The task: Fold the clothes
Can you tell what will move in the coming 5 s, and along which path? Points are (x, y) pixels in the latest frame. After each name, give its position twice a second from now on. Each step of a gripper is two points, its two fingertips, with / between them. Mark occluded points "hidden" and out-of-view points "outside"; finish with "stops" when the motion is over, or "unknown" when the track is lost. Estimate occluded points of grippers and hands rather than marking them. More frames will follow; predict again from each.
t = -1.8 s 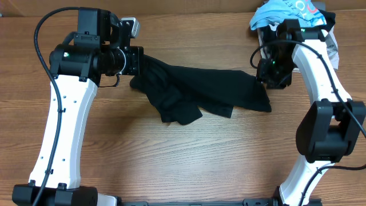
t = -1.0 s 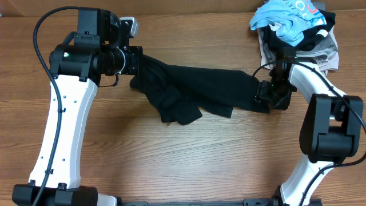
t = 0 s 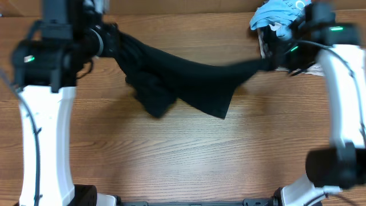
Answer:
black t-shirt: (182, 77) (179, 75) (169, 117) (165, 129) (172, 109) (174, 106) (173, 112) stops
robot's left gripper: (108, 32)/(108, 32) (47, 20)/(47, 20) outside (36, 74)/(36, 74) (93, 43)/(93, 43) (110, 37)/(110, 37) (118, 71)/(118, 71) (113, 90)/(130, 91) (88, 69)/(117, 68) (64, 39)/(104, 37) (48, 56)/(95, 54)
robot's right gripper: (276, 59)/(277, 59) (336, 32)/(336, 32) (363, 102)/(363, 102) (283, 90)/(283, 90) (258, 60)/(258, 60) (253, 59)/(253, 59) (256, 84)/(257, 84) (252, 86)/(266, 90) (253, 74)/(269, 79) (263, 60)/(283, 66) (274, 75)/(297, 80)

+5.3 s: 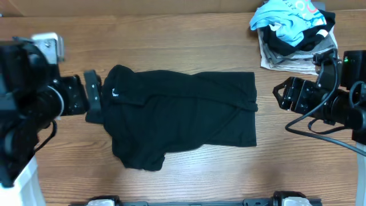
black t-shirt: (172, 114) (172, 114) (172, 114) (172, 114) (172, 114) (172, 114) (167, 110) (158, 104) stops
robot's left gripper: (57, 87)/(100, 81) (98, 103)/(129, 97) (105, 120)/(135, 114) (108, 133)/(137, 126) (106, 143)/(134, 133) (120, 132)/(127, 130) (126, 120)/(126, 120) (104, 101)/(107, 99) (101, 103)/(115, 96) (111, 134)/(128, 130) (119, 153)/(137, 147)
robot's right gripper: (275, 93)/(299, 99) (263, 104)/(284, 112) (256, 119)/(273, 128) (255, 120)/(271, 130) (255, 124)/(273, 133) (253, 124)/(270, 133) (250, 120)/(265, 128) (244, 111)/(259, 118) (241, 127)/(256, 135) (232, 127)/(251, 134) (233, 125)/(253, 131)

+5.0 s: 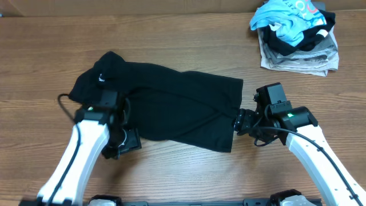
black t-shirt: (158, 104) (158, 104) (158, 104) (158, 104) (160, 103) (164, 102) (165, 103) (163, 99) (160, 96) stops
robot's left gripper: (119, 153)/(137, 147) (124, 151)/(129, 149) (120, 147)/(128, 144) (129, 144)/(129, 144) (124, 133)/(124, 133) (117, 120)/(117, 120) (114, 121)/(115, 121) (113, 113)/(113, 113) (115, 82)/(116, 82) (112, 85)/(132, 85) (109, 71)/(137, 69)
robot's right gripper: (233, 125)/(253, 131) (233, 122)/(252, 129) (230, 125)/(250, 132) (227, 132)/(246, 139) (220, 141)/(237, 144) (222, 148)/(232, 151) (235, 163)/(236, 163) (239, 134)/(239, 134) (239, 109)/(239, 109) (230, 103)/(250, 110) (232, 107)/(249, 113)

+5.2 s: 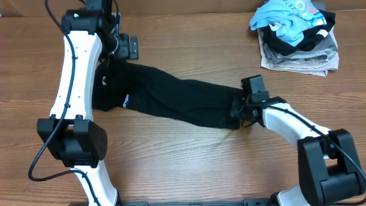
black t-shirt: (162, 95) (174, 101) (183, 98) (173, 97) (173, 97) (173, 97) (173, 97) (173, 98) (171, 94) (175, 92) (194, 95)
robot's left gripper: (106, 55)/(135, 53) (104, 47)/(134, 45) (99, 46)/(130, 45) (100, 46)/(130, 45) (101, 68)/(128, 68) (115, 88)/(137, 91) (114, 90)/(131, 94) (128, 96)/(128, 96) (125, 77)/(125, 77) (158, 71)/(158, 71) (214, 77)/(214, 77)
robot's right gripper: (230, 109)/(239, 111) (259, 119)/(259, 120) (250, 95)/(251, 95) (195, 101)/(212, 99) (206, 84)/(231, 84) (226, 82)/(251, 84) (228, 81)/(249, 83) (231, 88)/(235, 88) (225, 99)/(225, 99) (216, 104)/(216, 104) (217, 103)/(217, 103)

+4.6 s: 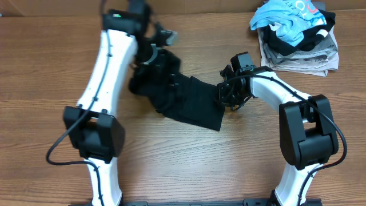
black t-shirt: (177, 92) (198, 96) (197, 97) (196, 96) (196, 96) (195, 98) (199, 102) (198, 101) (198, 101) (226, 66) (255, 30)
robot's left gripper: (172, 71)/(172, 71) (216, 76)/(216, 76) (214, 71)/(237, 82) (148, 26)/(174, 25) (126, 28)/(153, 27) (120, 29)/(148, 28) (115, 30)/(144, 29) stops
robot's right gripper: (216, 104)/(216, 104) (221, 99)/(221, 99) (274, 66)/(277, 68) (224, 79)/(243, 82) (215, 96)/(227, 96) (223, 105)/(223, 105) (230, 123)/(230, 123) (213, 110)/(235, 114) (214, 106)/(221, 106) (205, 92)/(206, 92) (219, 21)/(220, 21)

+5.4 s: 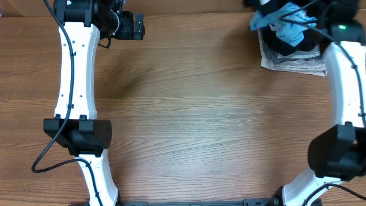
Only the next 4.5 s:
black t-shirt: (277, 1) (283, 7) (289, 13) (294, 18) (293, 19) (290, 22) stops
robot's right gripper: outside outside (319, 24)/(330, 43) (332, 5)/(357, 16) outside (288, 21)/(314, 25) (303, 13)/(332, 18) outside outside (343, 27)/outside

